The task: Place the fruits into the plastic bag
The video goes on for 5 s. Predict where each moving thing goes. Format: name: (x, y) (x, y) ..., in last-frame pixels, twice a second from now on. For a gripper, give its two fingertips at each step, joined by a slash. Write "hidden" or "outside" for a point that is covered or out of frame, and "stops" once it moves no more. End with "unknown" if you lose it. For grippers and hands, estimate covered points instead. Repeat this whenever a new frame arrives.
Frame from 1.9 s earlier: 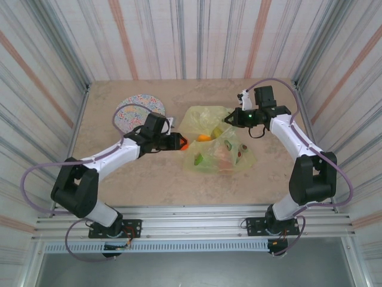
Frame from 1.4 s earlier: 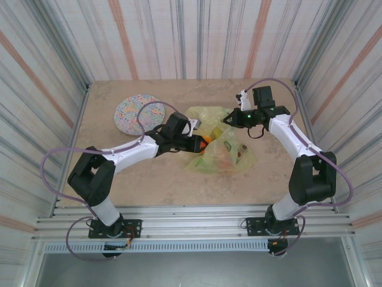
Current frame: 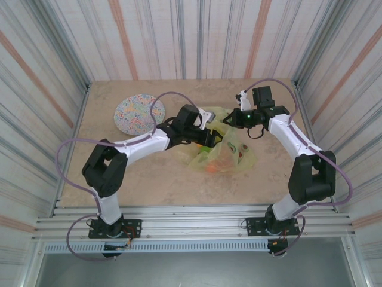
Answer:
red-orange fruit: (213, 167) (213, 167) (213, 167) (213, 167) (213, 167) (212, 159) (220, 159) (225, 165) (225, 167) (225, 167) (224, 160)
yellow-green plastic bag: (215, 141) (215, 141) (215, 141) (215, 141) (215, 140) (216, 131) (217, 127) (214, 130) (211, 135) (211, 137) (214, 120)
orange: (202, 142) (205, 140) (203, 141) (203, 141) (205, 140) (208, 129) (207, 123) (201, 126) (197, 132) (196, 133) (199, 118)
green pear: (218, 135) (217, 135) (217, 135) (217, 135) (217, 135) (217, 131) (217, 129) (213, 131) (210, 135) (210, 135) hidden
robot's left gripper: (211, 136)/(223, 140) (199, 129)/(211, 133) (167, 135)/(182, 136) (170, 148)/(183, 147) (184, 151)/(188, 150) (198, 131)/(198, 131) (203, 118)/(203, 118) (186, 124)/(186, 124) (176, 137)/(188, 136) (184, 151)/(189, 150) (196, 126)/(196, 126)
robot's right gripper: (224, 121)/(224, 121) (224, 122)/(224, 122) (224, 122)/(224, 122) (223, 123)/(223, 123) (223, 123)/(223, 123) (234, 117)/(234, 117) (242, 112)/(242, 112) (238, 120)/(238, 120) (232, 121)/(232, 121) (231, 121)/(231, 121) (240, 112)/(240, 112)

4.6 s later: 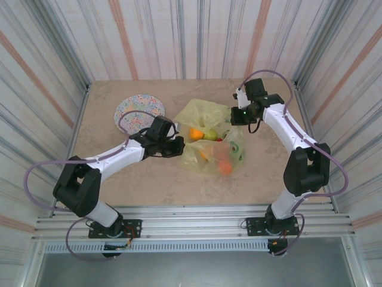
red-orange fruit: (225, 167) (225, 159) stops
yellow-green plastic bag: (211, 137) (214, 121) (212, 122) (209, 125) (205, 126) (202, 128) stops
orange: (196, 133) (200, 118) (200, 120) (196, 123) (195, 124) stops
robot's left gripper: (187, 150)/(188, 150) (196, 124)/(196, 124) (195, 128)/(195, 128) (179, 126)/(191, 122) (153, 117)/(169, 113) (126, 124)/(147, 118) (110, 137)/(131, 135) (114, 136)/(134, 135) stops
robot's right gripper: (231, 121)/(232, 121) (241, 111)/(241, 111) (234, 114)/(234, 114) (228, 110)/(235, 110) (229, 94)/(243, 94) (252, 103)/(274, 106) (260, 128)/(281, 132) (255, 134)/(276, 136) stops

